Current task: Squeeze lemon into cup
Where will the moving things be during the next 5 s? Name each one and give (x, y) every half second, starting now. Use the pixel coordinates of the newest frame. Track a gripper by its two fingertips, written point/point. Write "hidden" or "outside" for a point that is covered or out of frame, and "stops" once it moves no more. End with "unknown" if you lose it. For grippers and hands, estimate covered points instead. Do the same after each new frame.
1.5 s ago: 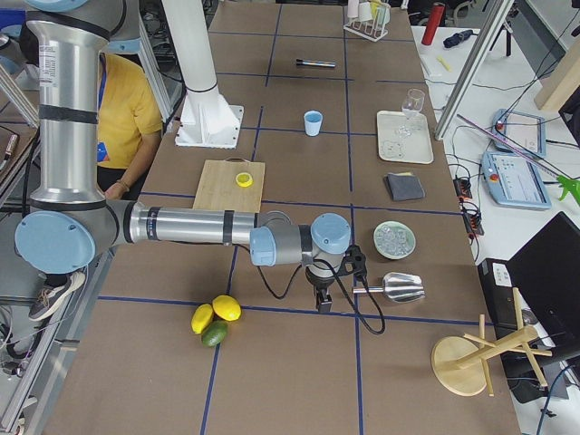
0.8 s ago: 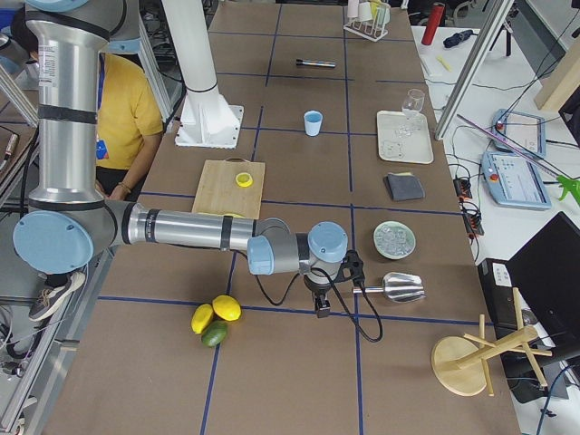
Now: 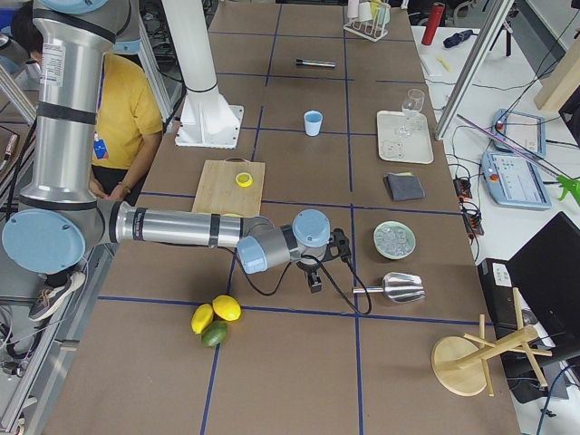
robot's right gripper: (303, 257)/(312, 285) (294, 217)/(297, 243) (271, 178)/(270, 201) (248, 165)/(245, 185) (241, 163)/(238, 181) (240, 164)/(236, 180) (242, 169)/(238, 185) (245, 173)/(241, 188) (246, 174)/(242, 187) (247, 174)/(244, 184) (250, 174)/(248, 183)

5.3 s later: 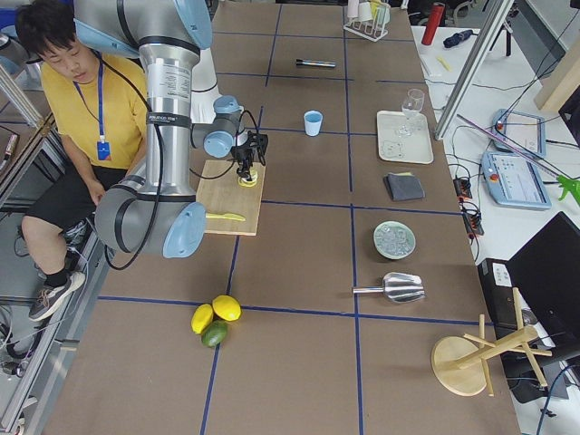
yellow lemon slice: (250, 176) (252, 171) (255, 162) (259, 150) (276, 131) (302, 107) (308, 105) (313, 106) (315, 106) hidden hidden
robot's left gripper: outside outside outside outside outside outside outside outside outside outside (325, 13)/(320, 18)
robot's right gripper: (251, 175)/(249, 181) (252, 170)/(250, 176) (253, 169)/(252, 174) (257, 157)/(256, 163) (272, 129)/(271, 135) (300, 109)/(298, 115) (314, 106)/(311, 111) (316, 108)/(312, 114) (317, 107)/(312, 116) (317, 106)/(311, 117) (318, 109)/(310, 125)

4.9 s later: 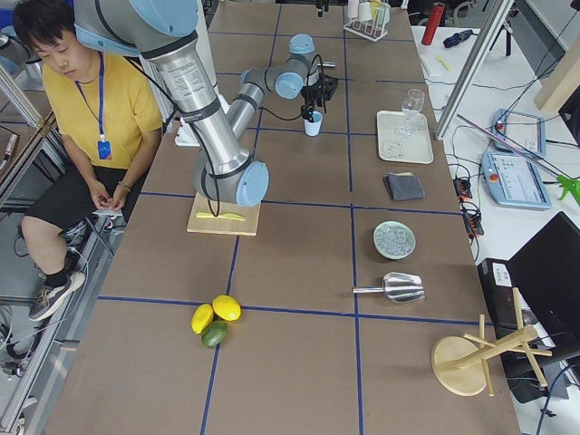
steel muddler with black tip: (315, 63) (315, 63) (315, 63) (315, 63) (315, 63) (315, 64) (315, 64) (314, 67) (311, 72) (315, 76) (319, 81)
robot's left gripper: (325, 9)/(319, 14) (326, 34)/(322, 41) (329, 51)/(326, 60) (325, 59)/(322, 67) (324, 62)/(321, 68) (325, 63)/(323, 65) (326, 64)/(324, 66) (321, 65)/(317, 66) (322, 69)/(317, 69) (329, 68)/(324, 69) (326, 75)/(322, 78)
robot's right gripper: (319, 108)/(311, 122) (317, 129)/(311, 147) (315, 150)/(310, 169) (314, 153)/(309, 172) (314, 152)/(309, 172) (314, 152)/(309, 171) (313, 154)/(308, 173) (309, 165)/(305, 184) (308, 170)/(304, 189) stops

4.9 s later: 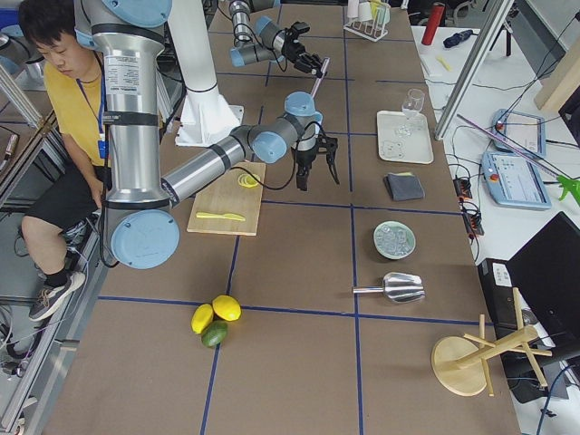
steel muddler with black tip: (319, 80) (319, 89) (318, 96) (317, 101) (316, 106) (323, 92) (333, 73) (339, 57) (336, 53) (333, 49) (328, 50)
robot's left gripper: (326, 74)/(322, 76) (326, 81)/(323, 84) (327, 89)/(324, 92) (324, 97)/(321, 100) (322, 99)/(319, 102) (328, 76)/(324, 79) (340, 58)/(336, 62) (351, 49)/(348, 53) (358, 51)/(356, 55) (348, 45)/(347, 49) (335, 48)/(334, 52)
robot's right gripper: (308, 169)/(304, 189) (308, 168)/(303, 188) (307, 168)/(303, 188) (308, 168)/(303, 188) (308, 168)/(303, 188) (308, 168)/(304, 188) (309, 170)/(304, 190) (310, 175)/(306, 195) (311, 179)/(306, 198) stops

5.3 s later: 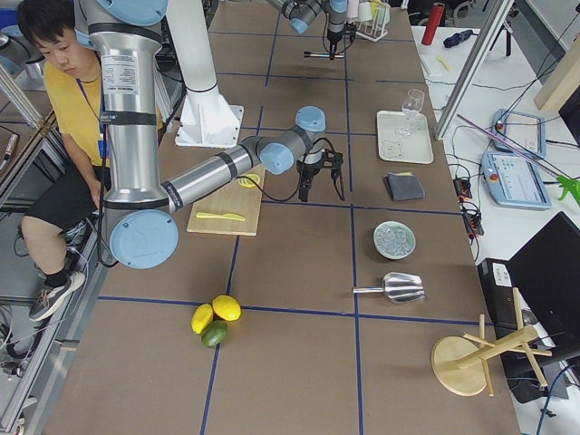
robot's left gripper: (332, 53)/(331, 57) (328, 53)/(327, 57) (324, 52)/(323, 56) (322, 53)/(322, 56) (322, 53)/(322, 57) (323, 50)/(323, 57) (332, 29)/(331, 39) (339, 0)/(336, 9) outside outside outside
robot's right gripper: (309, 180)/(304, 200) (309, 180)/(304, 200) (309, 178)/(304, 198) (309, 178)/(304, 198) (309, 178)/(304, 198) (310, 178)/(304, 198) (311, 178)/(306, 198) (313, 179)/(308, 199) (324, 200)/(323, 224) (321, 249)/(328, 277) (309, 268)/(319, 297)

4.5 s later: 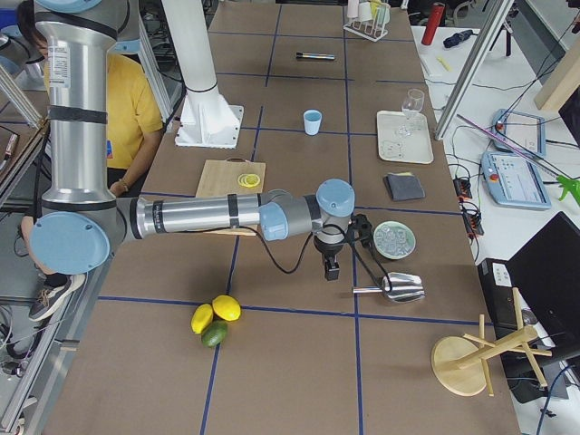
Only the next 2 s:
robot's right gripper: (321, 249)/(328, 277) (309, 268)/(319, 297) (303, 269)/(313, 298) (305, 268)/(314, 298) (308, 265)/(317, 295)

